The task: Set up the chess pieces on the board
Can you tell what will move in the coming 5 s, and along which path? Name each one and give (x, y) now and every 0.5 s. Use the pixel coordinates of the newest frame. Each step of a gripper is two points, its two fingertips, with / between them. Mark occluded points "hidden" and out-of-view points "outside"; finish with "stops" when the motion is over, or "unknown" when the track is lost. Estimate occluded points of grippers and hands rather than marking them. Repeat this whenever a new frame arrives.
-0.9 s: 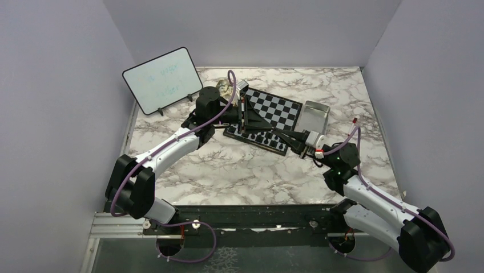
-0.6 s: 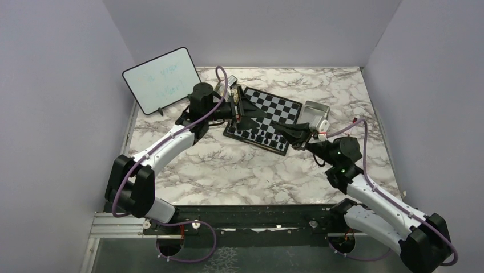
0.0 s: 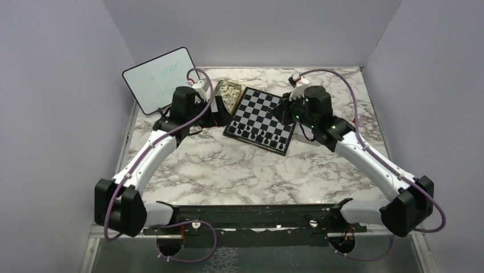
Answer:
black chess piece: (271, 114) (263, 121) (257, 127) stops
robot's left gripper: (215, 118)/(233, 118) (195, 124)/(216, 128) stops
robot's right gripper: (271, 111)/(272, 111) (260, 122)/(261, 122) (256, 128)/(256, 128) stops

